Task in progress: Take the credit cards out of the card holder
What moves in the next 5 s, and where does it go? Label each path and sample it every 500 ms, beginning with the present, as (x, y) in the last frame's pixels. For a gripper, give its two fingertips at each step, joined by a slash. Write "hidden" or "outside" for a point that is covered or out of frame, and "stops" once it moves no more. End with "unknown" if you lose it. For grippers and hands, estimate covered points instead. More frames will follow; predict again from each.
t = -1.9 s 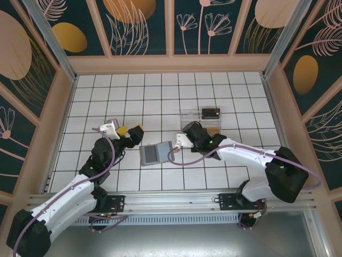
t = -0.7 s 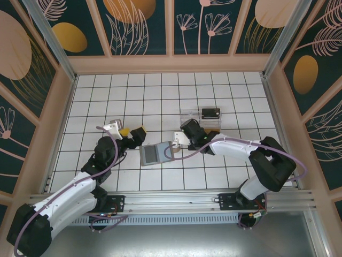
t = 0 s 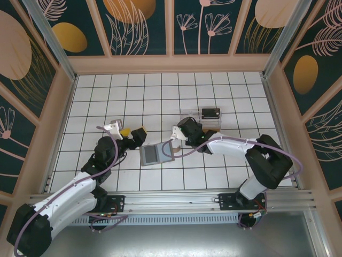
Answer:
robot's left gripper: (130, 129)/(144, 128) (130, 129)/(144, 128) (132, 128)/(146, 127) (136, 135)/(147, 132) (140, 146)/(149, 143) (143, 153)/(150, 150) (142, 154)/(149, 151) (143, 155)/(150, 152) (145, 153)/(153, 150) (145, 152)/(153, 148) (140, 158)/(149, 154)
robot's right gripper: (191, 132)/(192, 125) (191, 128)/(192, 122) (182, 126)/(185, 121) (172, 142)/(177, 139) (170, 150)/(174, 148) (168, 152)/(172, 150) stops

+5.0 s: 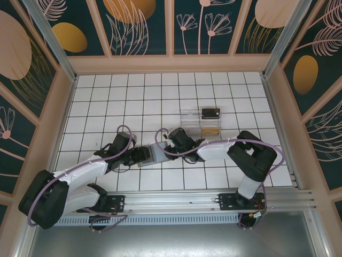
robot's left gripper: (140, 158)/(149, 155) (140, 157)/(149, 154) (139, 156)/(148, 153) (140, 156)/(149, 153) (140, 156)/(149, 153) (144, 154)/(152, 151) (140, 155)/(149, 152) (141, 156)/(150, 153) (144, 155)/(152, 152) (146, 153)/(157, 148) (153, 147)/(162, 143)

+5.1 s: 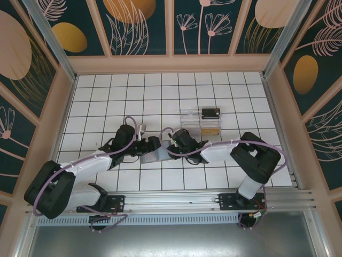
robot's left gripper: (154, 147)/(162, 143) (158, 148)/(166, 144) (148, 148)/(158, 145) (147, 153)/(158, 149) stops

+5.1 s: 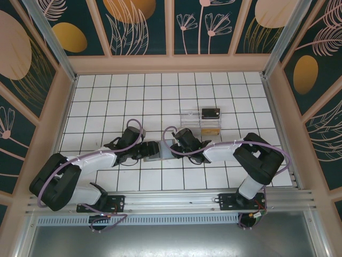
black credit card: (154, 150) (155, 149) (156, 149) (157, 148) (162, 149) (167, 149) (168, 149) (168, 149) (166, 149) stops
robot's left gripper: (148, 152)/(158, 149) (150, 152)/(160, 149) (150, 151)/(161, 148) (152, 150)/(162, 147) (163, 145)/(172, 142) (160, 142)/(169, 140) (155, 145)/(160, 143) (157, 147)/(162, 144) (159, 150)/(162, 149) stops

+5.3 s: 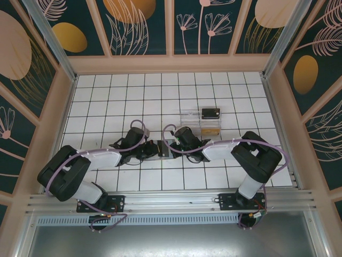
black credit card: (163, 149) (154, 148) (154, 139) (158, 135) (163, 132) (167, 131) (173, 126) hidden hidden hidden hidden
robot's left gripper: (158, 150)/(158, 150) (150, 150)/(150, 150) (149, 143)/(150, 142) (158, 133)/(158, 133) (159, 134)/(160, 134) (160, 136)/(160, 136) (154, 135)/(162, 133) (151, 130)/(160, 130) (148, 132)/(158, 134) stops
robot's right gripper: (172, 147)/(173, 147) (172, 147)/(173, 147) (173, 145)/(175, 145) (174, 132)/(177, 131) (170, 133)/(172, 133) (170, 133)/(170, 133) (176, 127)/(177, 127) (192, 119)/(193, 119) (209, 116)/(209, 115) (214, 114)/(214, 114) (212, 116)/(213, 116)

